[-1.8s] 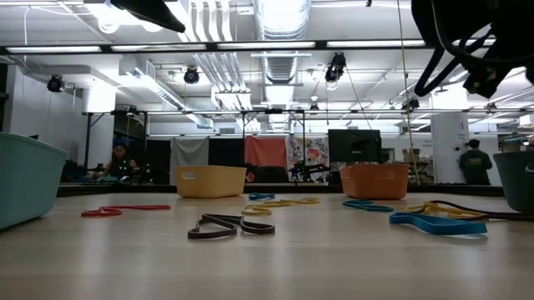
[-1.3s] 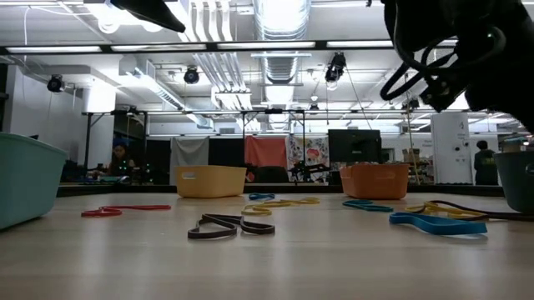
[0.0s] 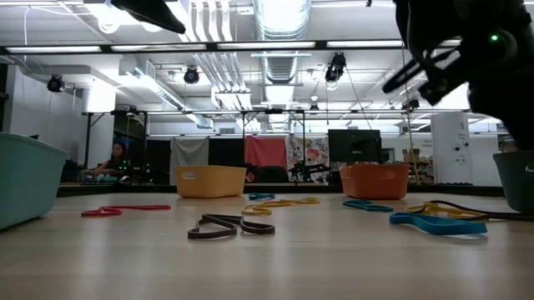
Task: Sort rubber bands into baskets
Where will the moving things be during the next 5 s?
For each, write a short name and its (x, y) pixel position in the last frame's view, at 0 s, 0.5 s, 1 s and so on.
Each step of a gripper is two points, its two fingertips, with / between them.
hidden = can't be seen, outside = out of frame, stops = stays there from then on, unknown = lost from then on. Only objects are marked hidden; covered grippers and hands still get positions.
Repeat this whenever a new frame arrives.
yellow rubber band: (267, 208) (267, 208) (267, 208) (267, 208) (267, 208) (267, 208) (267, 208) (267, 208) (266, 201) (258, 170) (232, 112)
robot's left gripper: (184, 32)/(182, 28) (191, 52)/(186, 48) (194, 80)/(188, 76) (206, 114)/(202, 112) (231, 158)/(234, 157) (245, 180)/(251, 182) (259, 203)/(267, 206) (260, 211)/(266, 214) (262, 208)/(262, 208) (260, 148)/(260, 148) (227, 54)/(227, 54)
robot's right gripper: outside/(532, 147) (379, 114)/(380, 116) (310, 65)/(312, 67) (325, 40)/(324, 43) (352, 47)/(351, 52) (352, 50)/(352, 56) (352, 49)/(352, 56) (352, 49)/(352, 56) (353, 54)/(354, 60) (357, 62)/(357, 68) (357, 64)/(357, 70)

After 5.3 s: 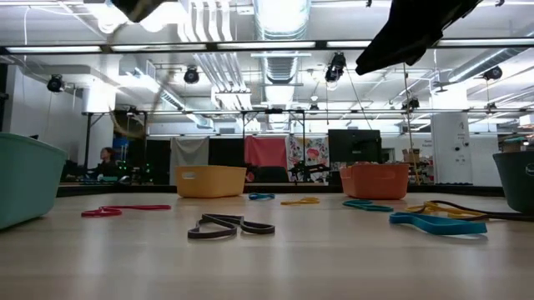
yellow rubber band: (138, 82) (15, 46) (12, 46) (5, 94) hidden (19, 129) (8, 133) hidden hidden hidden hidden
robot's left gripper: outside outside outside outside outside (22, 103)/(22, 103) outside outside outside (69, 105)/(69, 105) (139, 119)/(139, 119)

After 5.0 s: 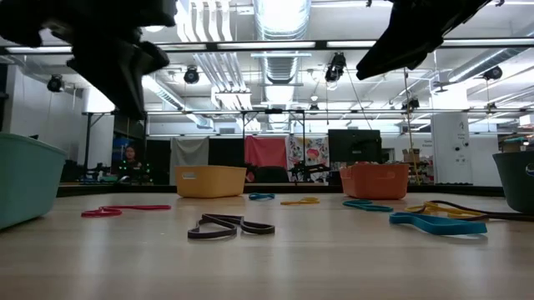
red rubber band: (124, 211) (124, 211) (124, 211) (124, 211) (124, 211) (126, 210) (140, 201) (194, 155) (229, 118) (257, 106) (268, 104)
robot's left gripper: (139, 119)/(139, 119) (149, 160)/(149, 160) (162, 164)/(158, 164) (166, 177)/(158, 179) (153, 205)/(142, 210) (149, 215)/(143, 218) (168, 197)/(168, 197) (221, 108)/(221, 108) (246, 81)/(246, 81) (270, 71)/(270, 71) (276, 69)/(276, 69)
robot's right gripper: (358, 70)/(358, 75) (354, 69)/(355, 73) (354, 69)/(355, 73) (354, 70)/(355, 73) (354, 70)/(355, 74) (354, 70)/(355, 73) (354, 69)/(355, 73) (341, 61)/(343, 66) (296, 59)/(300, 61) (285, 55)/(289, 58) (282, 58)/(285, 62)

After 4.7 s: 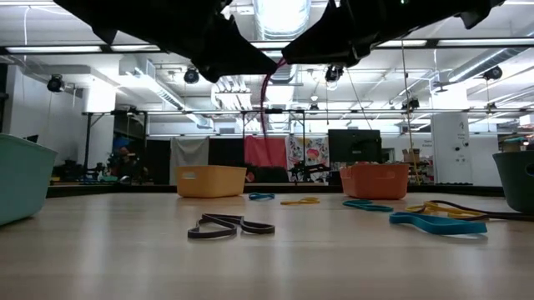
red rubber band: (269, 102) (268, 106) (277, 111) (286, 116) (311, 118) (346, 132) (368, 149) (370, 157) hidden hidden hidden
robot's left gripper: (275, 68)/(275, 68) (277, 66)/(277, 66) (277, 66)/(277, 66) (275, 71)/(277, 68) (264, 91)/(267, 86) stops
robot's right gripper: (283, 56)/(286, 59) (282, 60)/(285, 63) (283, 61)/(284, 62) (283, 63)/(283, 63) (311, 62)/(311, 62) (346, 92)/(346, 92) (372, 121)/(372, 121) (373, 132)/(373, 132) (374, 161)/(374, 161) (373, 167)/(373, 167) (374, 170)/(374, 170)

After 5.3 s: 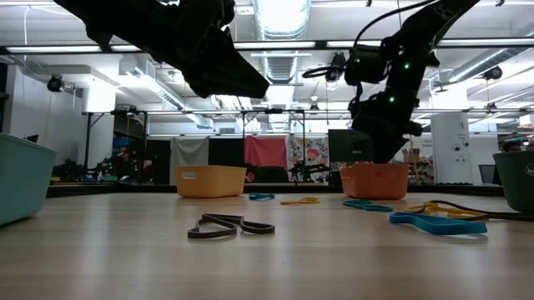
teal rubber band: (367, 205) (367, 205) (367, 205) (367, 205) (367, 205) (367, 205) (367, 205) (368, 205) (342, 177) (300, 130) (283, 111)
robot's left gripper: (264, 93)/(267, 87) (264, 93)/(267, 87) (264, 93)/(267, 87) (263, 95)/(266, 88) (256, 98)/(259, 92) (228, 70)/(229, 65) (229, 80)/(229, 76) (240, 62)/(239, 55) (250, 61)/(250, 48) (278, 76)/(277, 57) (284, 96)/(285, 81)
robot's right gripper: (377, 169)/(377, 169) (366, 167)/(368, 167) (375, 164)/(383, 164) (360, 126)/(367, 130) (350, 113)/(355, 122) (349, 177)/(361, 180) (344, 212)/(356, 208) (357, 215)/(357, 215) (325, 151)/(325, 151) (290, 95)/(290, 95) (286, 91)/(286, 91)

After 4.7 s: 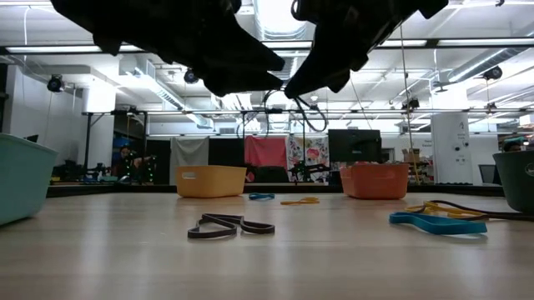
teal rubber band: (283, 112) (283, 110) (284, 109) (258, 113) (224, 122) (209, 147) (204, 162) (205, 168) hidden hidden hidden
robot's left gripper: (281, 83)/(281, 66) (284, 97)/(285, 84) (283, 97)/(283, 96) (273, 91)/(273, 91) (237, 112)/(237, 112) (214, 139)/(214, 139) (212, 151)/(212, 151) (213, 161)/(213, 161) (216, 158)/(219, 157) (216, 151)/(222, 148) (233, 106)/(237, 102)
robot's right gripper: (287, 92)/(287, 92) (285, 90)/(285, 90) (280, 81)/(280, 81) (280, 65)/(280, 73) (297, 69)/(299, 75) (310, 104)/(315, 106) (313, 105)/(319, 109) (313, 105)/(320, 110) (313, 106)/(320, 110) (319, 110)/(325, 116) (350, 112)/(349, 119)

